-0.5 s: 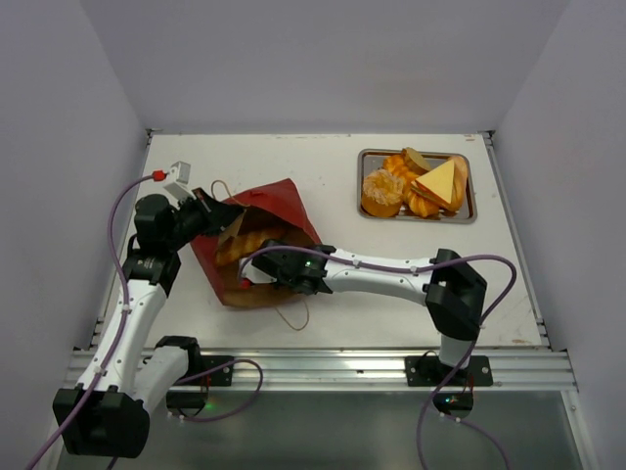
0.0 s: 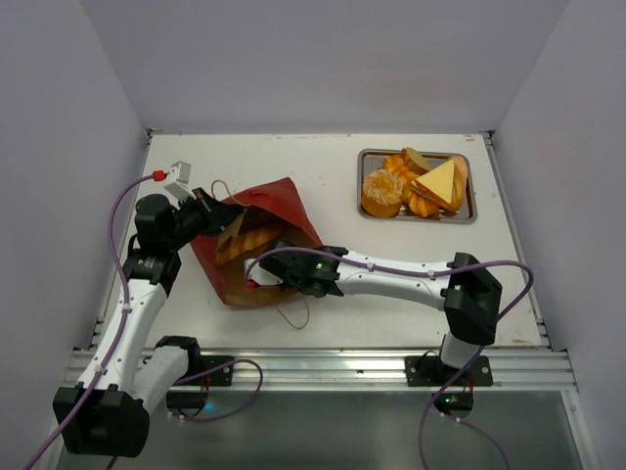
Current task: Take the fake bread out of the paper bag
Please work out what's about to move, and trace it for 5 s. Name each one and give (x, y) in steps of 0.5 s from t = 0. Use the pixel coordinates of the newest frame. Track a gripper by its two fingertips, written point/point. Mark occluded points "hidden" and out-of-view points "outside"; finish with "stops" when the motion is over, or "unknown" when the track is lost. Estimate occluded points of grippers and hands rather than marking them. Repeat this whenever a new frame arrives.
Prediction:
red paper bag: (255, 243) (256, 243) (256, 243) (257, 242) (256, 241) (251, 235) (250, 231) (248, 227) (248, 230) (248, 236) (248, 242)
fake baguette: (249, 243) (249, 243) (249, 243) (249, 242) (250, 240) (251, 240) (274, 244) (304, 194) (363, 163) (397, 161) (405, 167)
metal tongs: hidden hidden (286, 257) (284, 255) (284, 251) (301, 248) (329, 248) (369, 216) (415, 199) (435, 198) (433, 197)
robot's left gripper: (242, 208)/(242, 208) (242, 208)/(242, 208) (242, 208)/(242, 208) (242, 208)/(242, 208) (241, 209)/(241, 209) (234, 203)/(234, 203) (228, 194)/(228, 194) (223, 187)/(223, 187) (221, 187)/(221, 187) (222, 196)/(222, 196) (222, 201)/(222, 201)
robot's right gripper: (307, 263)/(306, 258) (298, 264)/(298, 252) (295, 261)/(294, 247) (291, 260)/(290, 246) (286, 249)/(286, 246) (309, 248)/(309, 243) (341, 253)/(341, 247) (381, 226)/(384, 219) (427, 206)/(432, 202) (437, 208)/(442, 206) (436, 210)/(442, 208)

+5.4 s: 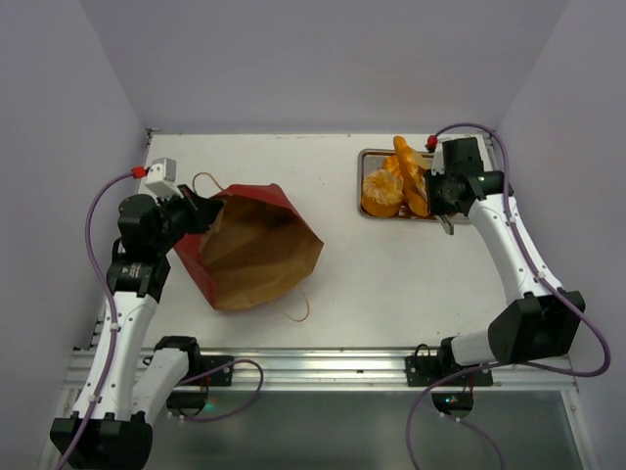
red paper bag: (247, 247) (247, 248) (246, 249) (246, 249) (246, 249) (246, 249) (246, 250) (269, 226) (262, 210) (254, 197) (254, 197)
metal tongs: (432, 197) (430, 195) (429, 193) (429, 191) (429, 190) (428, 189) (424, 181) (395, 197) (394, 204) (396, 214) (399, 245)
robot's left gripper: (221, 202)/(221, 202) (221, 204)/(221, 204) (221, 204)/(221, 204) (221, 204)/(221, 204) (221, 205)/(221, 205) (221, 205)/(221, 205) (221, 205)/(221, 205) (227, 182)/(227, 182) (208, 169)/(208, 169) (196, 164)/(210, 140) (171, 144)/(196, 130)
robot's right gripper: (431, 210)/(436, 209) (427, 208)/(432, 208) (424, 207)/(429, 207) (421, 204)/(432, 203) (422, 199)/(435, 198) (421, 199)/(435, 198) (417, 187)/(429, 185) (395, 206)/(399, 203) (395, 214)/(398, 211) (396, 221)/(400, 217) (401, 255)/(404, 251)

